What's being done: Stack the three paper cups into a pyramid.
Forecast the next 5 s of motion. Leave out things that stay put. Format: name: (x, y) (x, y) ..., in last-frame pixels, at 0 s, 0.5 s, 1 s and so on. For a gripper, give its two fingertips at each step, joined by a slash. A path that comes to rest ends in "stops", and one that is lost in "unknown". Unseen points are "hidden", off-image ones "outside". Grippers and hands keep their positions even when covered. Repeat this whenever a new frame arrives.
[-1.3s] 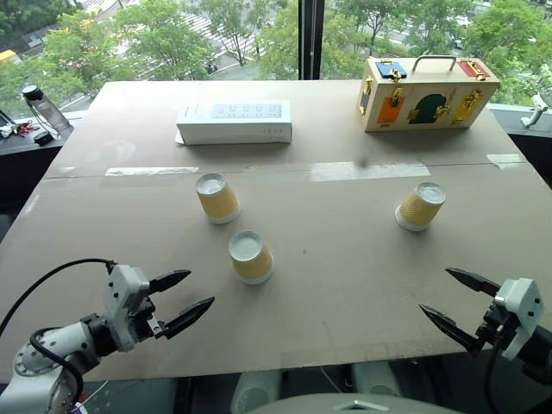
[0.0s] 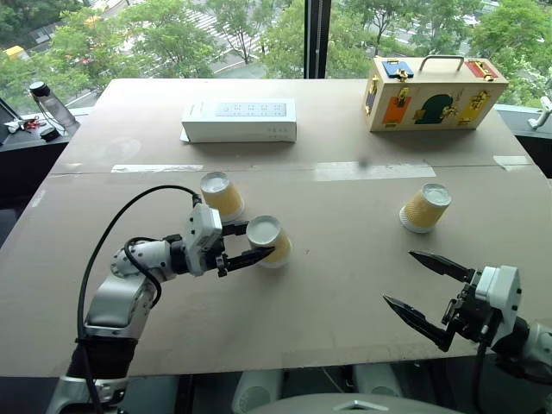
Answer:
yellow paper cup: (269, 241) (326, 215) (344, 211) (344, 211) (344, 211) (344, 211) (349, 214) stops
yellow paper cup: (220, 198) (220, 198) (220, 198) (222, 197) (224, 197) (267, 180) (312, 202) (312, 213) stops
yellow paper cup: (423, 208) (423, 208) (423, 208) (423, 208) (423, 208) (423, 208) (423, 208) (423, 208) (423, 208) (426, 206) (420, 196)
left gripper: (261, 223)/(276, 248) (323, 198)/(335, 221) (298, 195)/(315, 220) (243, 190)/(268, 211) (204, 179)/(235, 192) (258, 166)/(276, 177) (310, 183)/(323, 201) (310, 195)/(323, 213) (301, 194)/(317, 223) (279, 222)/(287, 266) (271, 221)/(286, 261)
right gripper: (409, 252)/(383, 295) (434, 250)/(398, 283) (427, 239)/(389, 274) (406, 234)/(375, 275) (389, 241)/(365, 286) (400, 246)/(371, 289) (420, 259)/(382, 296) (421, 260)/(380, 296) (455, 216)/(405, 241) (458, 185)/(420, 195) (439, 183)/(411, 191)

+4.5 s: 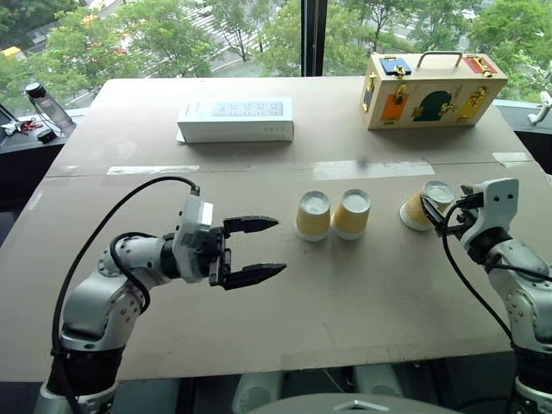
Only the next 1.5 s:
yellow paper cup: (426, 206) (420, 196) (384, 191) (348, 186)
left gripper: (279, 222)/(287, 266) (271, 221)/(286, 261) (240, 231)/(255, 272) (209, 242)/(223, 283)
right gripper: (458, 185)/(420, 195) (439, 183)/(411, 191) (398, 173)/(375, 191) (357, 163)/(338, 190)

